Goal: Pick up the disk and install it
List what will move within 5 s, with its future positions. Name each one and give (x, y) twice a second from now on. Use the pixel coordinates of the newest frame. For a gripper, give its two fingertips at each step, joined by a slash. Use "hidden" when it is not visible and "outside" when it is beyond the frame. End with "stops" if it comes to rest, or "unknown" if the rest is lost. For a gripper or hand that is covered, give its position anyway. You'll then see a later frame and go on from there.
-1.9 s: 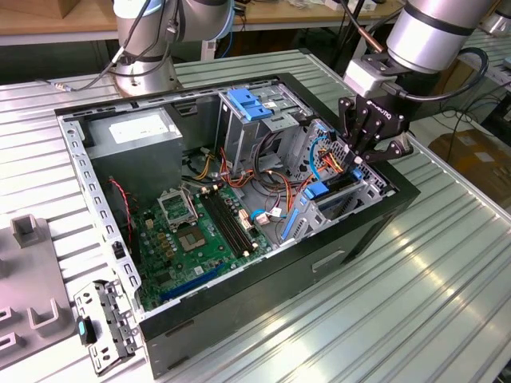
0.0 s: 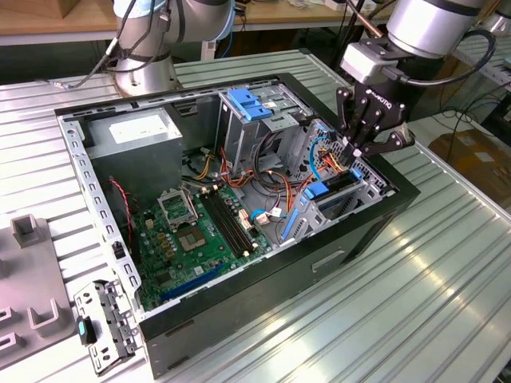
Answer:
gripper: (348, 161)/(348, 162) (353, 152)/(353, 152) (354, 150)/(354, 150) (353, 147)/(353, 147) (353, 146)/(353, 146) (353, 146)/(353, 146) (353, 146)/(353, 146) (353, 146)/(353, 146) (353, 146)/(353, 146) (350, 141)/(351, 141) (342, 135)/(343, 135)

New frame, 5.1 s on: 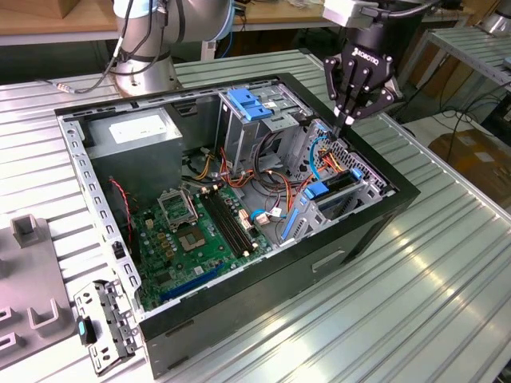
gripper: (340, 133)/(341, 133) (334, 129)/(335, 129) (331, 130)/(338, 134) (330, 134)/(340, 140) (331, 137)/(340, 143) (335, 140)/(338, 142) (336, 143)/(339, 145) (339, 148)/(342, 150) stops

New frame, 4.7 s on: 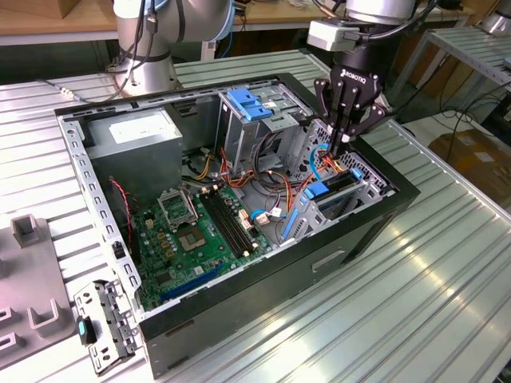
gripper: (336, 150)/(339, 152) (336, 152)/(339, 154) (337, 155)/(340, 157) (337, 159)/(340, 161) (335, 160)/(339, 163) (337, 164)/(340, 166) (337, 167)/(340, 170) stops

